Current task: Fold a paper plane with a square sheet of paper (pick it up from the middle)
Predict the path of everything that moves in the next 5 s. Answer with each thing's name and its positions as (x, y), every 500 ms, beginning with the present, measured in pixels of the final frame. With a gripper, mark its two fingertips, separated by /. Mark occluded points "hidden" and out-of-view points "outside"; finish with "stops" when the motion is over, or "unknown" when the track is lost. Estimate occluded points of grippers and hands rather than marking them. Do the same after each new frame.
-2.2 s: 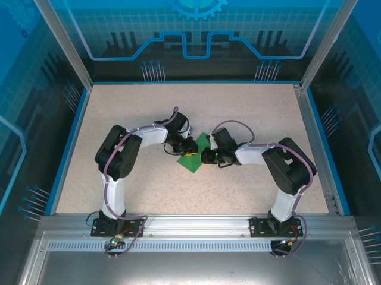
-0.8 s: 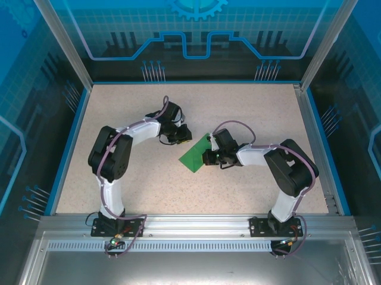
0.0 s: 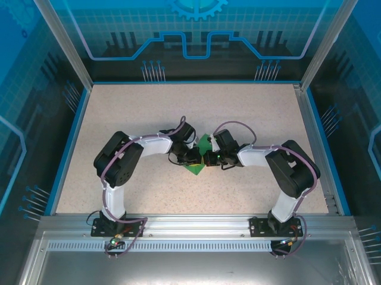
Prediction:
robot's left gripper: (198, 164)/(200, 164) (200, 169)/(201, 169) (201, 173)/(203, 173) (201, 175)/(203, 175) (192, 171)/(195, 171) (195, 156)/(197, 155) (194, 157)/(197, 157) (196, 156)/(198, 156) stops
robot's right gripper: (205, 160)/(205, 160) (205, 160)/(205, 160) (205, 160)/(205, 160) (205, 161)/(205, 161) (205, 161)/(205, 161) (205, 161)/(205, 161) (207, 162)/(207, 162) (202, 170)/(202, 170) (201, 173)/(201, 173) stops

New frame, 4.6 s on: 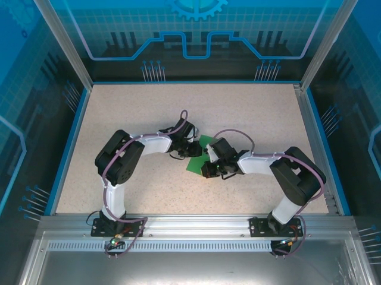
robot's left gripper: (197, 154)/(199, 154) (198, 154)/(200, 154) (199, 154)/(201, 154) (199, 154)/(201, 154) (199, 154)/(201, 154) (199, 154)/(201, 154) (199, 154)/(201, 154) (199, 154)/(201, 154) (199, 153)/(201, 153) (196, 149)/(202, 149) (188, 154)/(197, 153)
robot's right gripper: (203, 173)/(203, 173) (205, 174)/(205, 174) (209, 177)/(209, 177) (200, 161)/(200, 161) (204, 166)/(204, 166) (207, 173)/(207, 173) (199, 166)/(199, 166) (203, 173)/(203, 173) (209, 178)/(209, 178) (207, 162)/(208, 162) (208, 161)/(212, 161)

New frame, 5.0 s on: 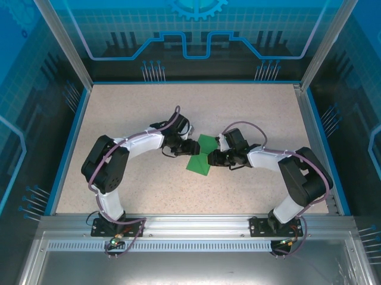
green folded paper: (203, 154) (203, 154) (203, 154) (203, 151) (203, 150) (203, 149) (204, 149) (204, 147) (207, 143) (207, 141) (217, 139)
robot's left gripper: (188, 153)/(197, 153) (189, 159)/(198, 158) (190, 162)/(199, 160) (197, 158)/(204, 153) (201, 153)/(204, 151) (201, 153)/(205, 150) (203, 152)/(205, 151) (205, 149)/(205, 149) (207, 141)/(207, 141) (206, 143)/(207, 142) (203, 146)/(206, 144)
robot's right gripper: (208, 161)/(212, 161) (206, 160)/(209, 161) (207, 160)/(207, 160) (207, 156)/(207, 156) (208, 156)/(208, 156) (209, 155)/(209, 155) (210, 157)/(210, 157) (211, 153)/(216, 157) (210, 147)/(214, 155) (210, 144)/(212, 148) (211, 148)/(212, 149)

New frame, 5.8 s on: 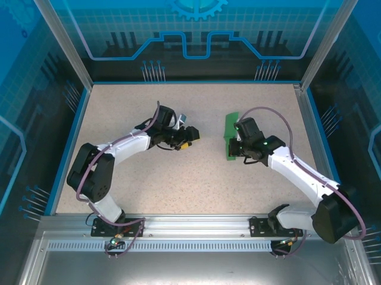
green folded paper: (233, 136) (221, 149) (204, 158) stops
robot's left gripper: (191, 144)/(200, 139) (174, 137)/(183, 131) (167, 138)/(177, 131) (167, 146)/(177, 139) (191, 164)/(197, 162) stops
robot's right gripper: (233, 147)/(233, 147) (226, 158)/(226, 158) (197, 169)/(203, 167) (197, 166)/(205, 164) (219, 164)/(227, 165) (216, 164)/(224, 165) (215, 165)/(223, 166) (213, 166)/(220, 167) (213, 166)/(217, 167) (214, 165)/(215, 166) (211, 163)/(211, 163)

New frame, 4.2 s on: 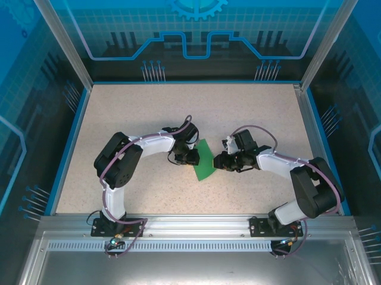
green folded paper: (202, 159) (202, 159) (201, 158) (201, 157) (199, 156) (198, 156) stops
robot's right gripper: (213, 165)/(216, 166) (214, 165)/(214, 165) (209, 164)/(209, 164) (203, 163)/(204, 163) (201, 162)/(202, 162) (201, 162)/(202, 162) (199, 161)/(203, 162) (197, 160)/(202, 161) stops

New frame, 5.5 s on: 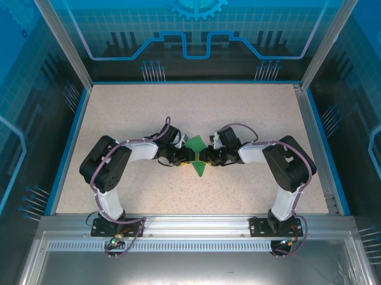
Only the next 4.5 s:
robot's right gripper: (199, 159)/(202, 161) (199, 160)/(202, 161) (199, 160)/(202, 161) (200, 159)/(204, 161) (197, 143)/(200, 144) (200, 149)/(202, 150) stops

